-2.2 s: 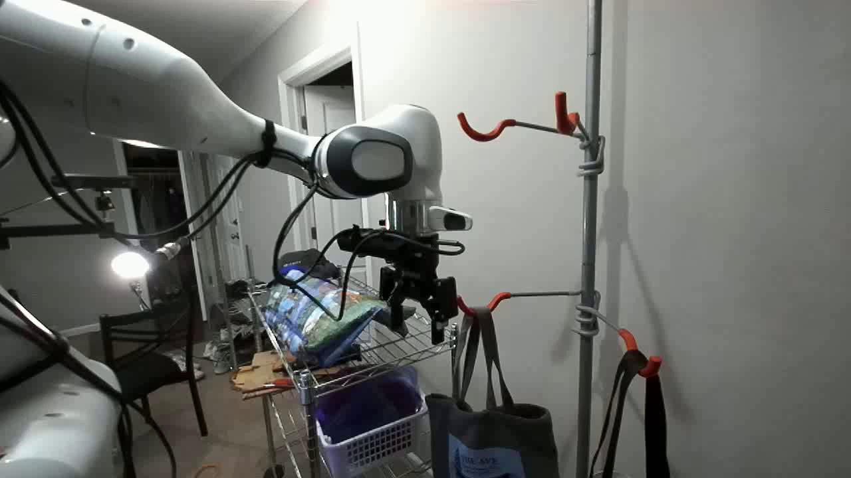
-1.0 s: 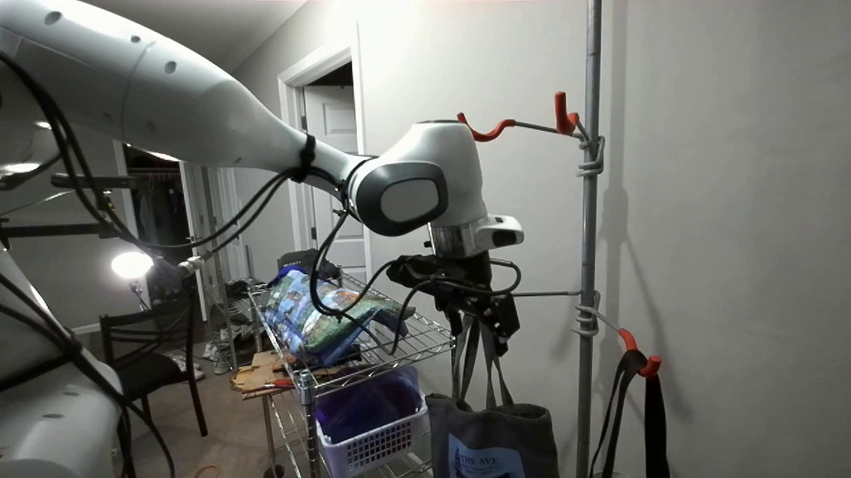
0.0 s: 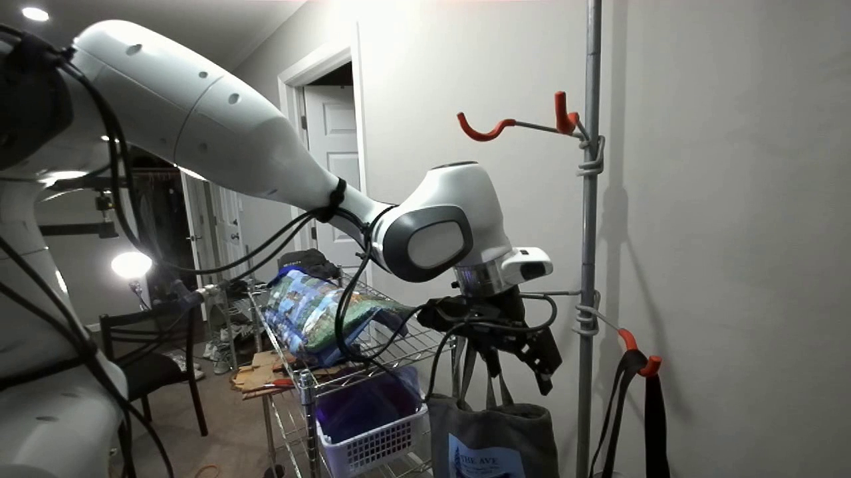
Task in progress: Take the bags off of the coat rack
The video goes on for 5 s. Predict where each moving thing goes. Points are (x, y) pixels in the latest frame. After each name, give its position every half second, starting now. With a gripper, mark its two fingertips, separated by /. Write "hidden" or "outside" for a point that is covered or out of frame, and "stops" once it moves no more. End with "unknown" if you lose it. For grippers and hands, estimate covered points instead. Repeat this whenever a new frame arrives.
gripper: (545, 392)/(499, 376) (564, 421)/(515, 402) (575, 443)/(524, 420) (590, 443)/(539, 422) (611, 431)/(560, 412) (630, 415)/(585, 394) (651, 402)/(611, 376) (634, 394)/(603, 365) (653, 393)/(623, 364) (652, 397)/(637, 382) (643, 396)/(642, 394)

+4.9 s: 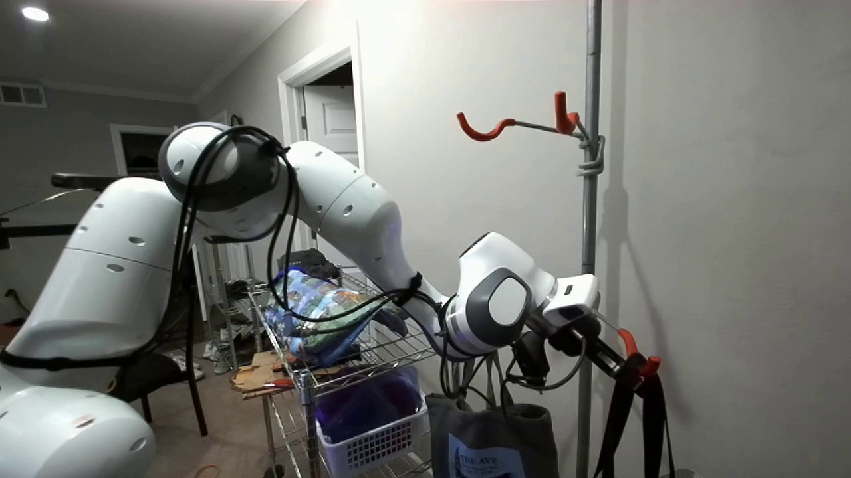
white tote bag with black lettering: (636, 434) (628, 438) (624, 443) (634, 452) (642, 458) (611, 456) (588, 427) (509, 400) (426, 389) (429, 367) (369, 342)
gripper: (646, 394)/(641, 389) (636, 394)/(635, 393) (637, 375)/(636, 374) (653, 349)/(652, 348) (666, 328)/(665, 327) (656, 307)/(655, 307) (610, 247)/(608, 248) (520, 186)/(518, 187) (471, 172)/(469, 173) (435, 144)/(433, 145) (407, 126)/(405, 126)

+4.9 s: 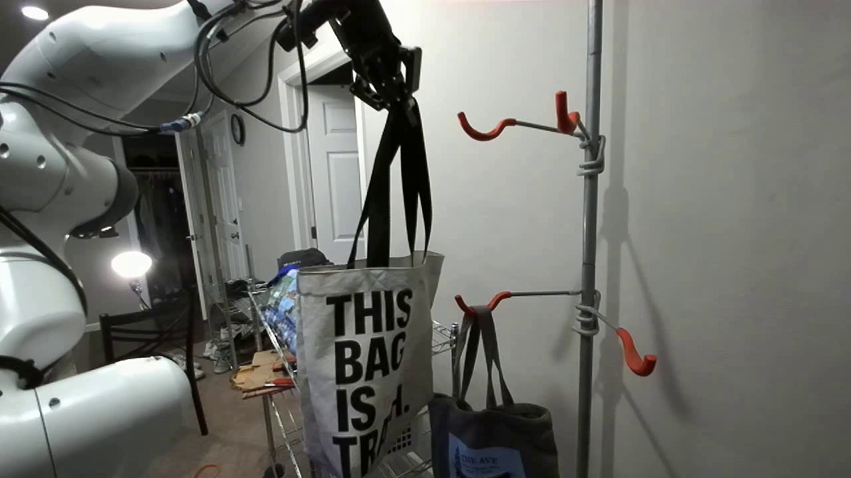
white tote bag with black lettering: (368, 345) (374, 323) (363, 331) (358, 338) (350, 324) (351, 333) (352, 356) (354, 347) (346, 334) (339, 320) (332, 313)
gripper: (412, 127)/(410, 128) (387, 106)/(386, 106) (368, 147)/(367, 147) (345, 173)/(344, 173) (315, 168)/(314, 168) (317, 188)/(316, 188) (312, 222)/(311, 222) (316, 221)/(315, 221) (304, 205)/(303, 205) (285, 211)/(284, 211) (281, 204)/(280, 204)

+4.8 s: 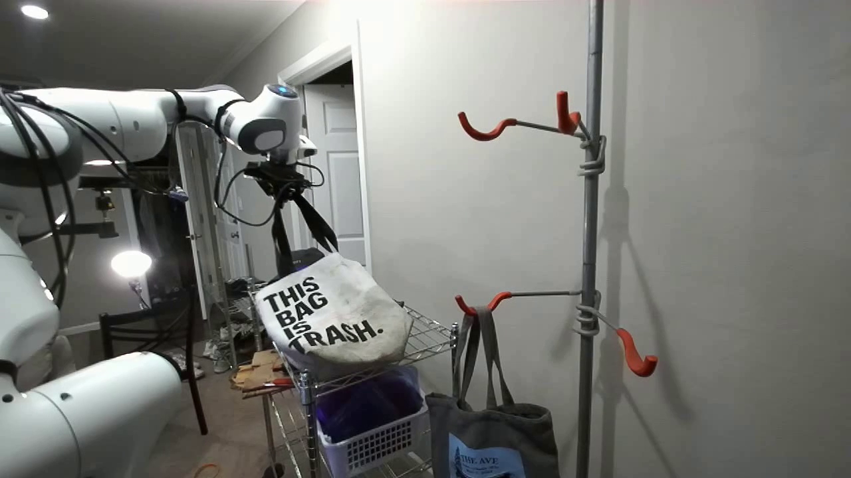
white tote bag with black lettering: (332, 312) (330, 314) (331, 321) (331, 329) stops
gripper: (282, 208)/(281, 207) (286, 206)/(278, 205) (311, 210)/(288, 206) (342, 215)/(312, 214) (380, 207)/(349, 211) (408, 214)/(377, 218) (424, 235)/(390, 236) (450, 281)/(411, 279) (457, 299)/(416, 295) stops

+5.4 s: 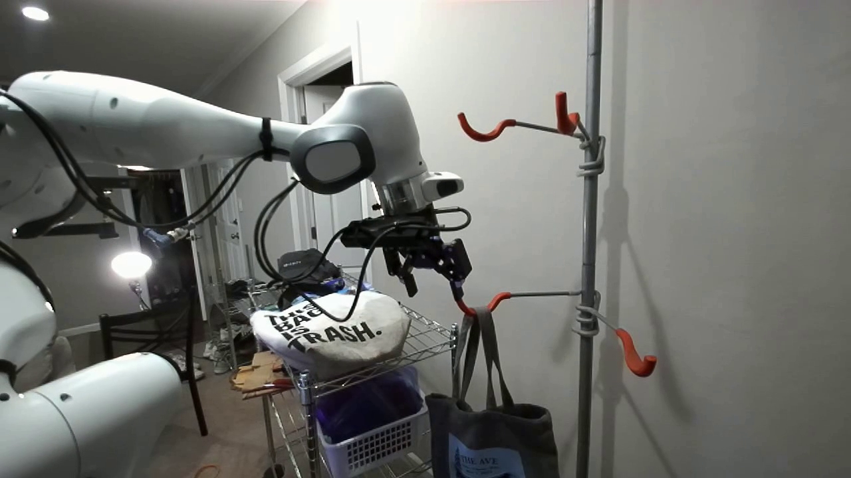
gripper: (457, 299)/(416, 295) (472, 312)/(425, 310) (500, 340)/(449, 344) (500, 338)/(456, 340) (507, 335)/(464, 335) (498, 325)/(457, 325) (492, 329)/(458, 329) (502, 328)/(460, 329) (507, 327)/(467, 330) (509, 335)/(473, 337) (504, 335)/(484, 336)

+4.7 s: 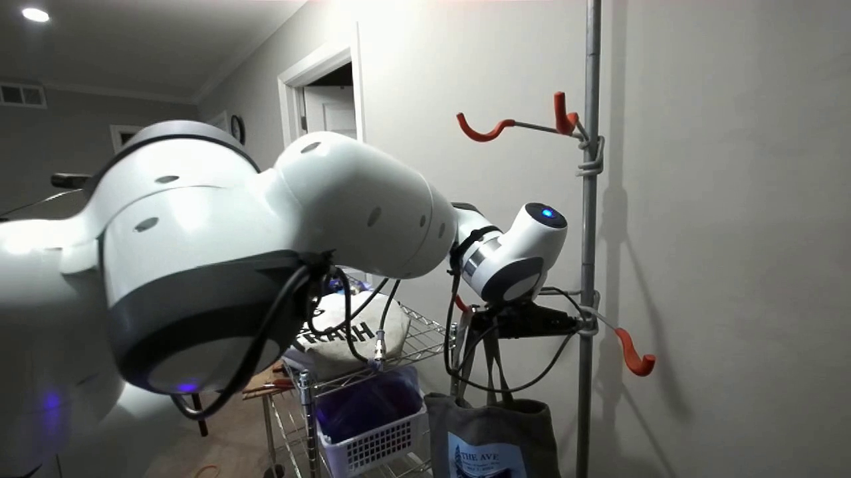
gray tote bag with blue print: (491, 436) (495, 431) (500, 428) (497, 427) (493, 426) (474, 422) (455, 417) (430, 410) (410, 398) (386, 370) (373, 342)
gripper: (507, 336)/(478, 337) (500, 333)/(490, 333) (502, 324)/(500, 324) (506, 325)/(503, 325) (485, 303)/(482, 304) (474, 276)/(471, 277) (449, 270)/(446, 271) (423, 270)/(419, 271) (391, 241)/(388, 242) (373, 204)/(370, 205) (348, 180)/(345, 181)

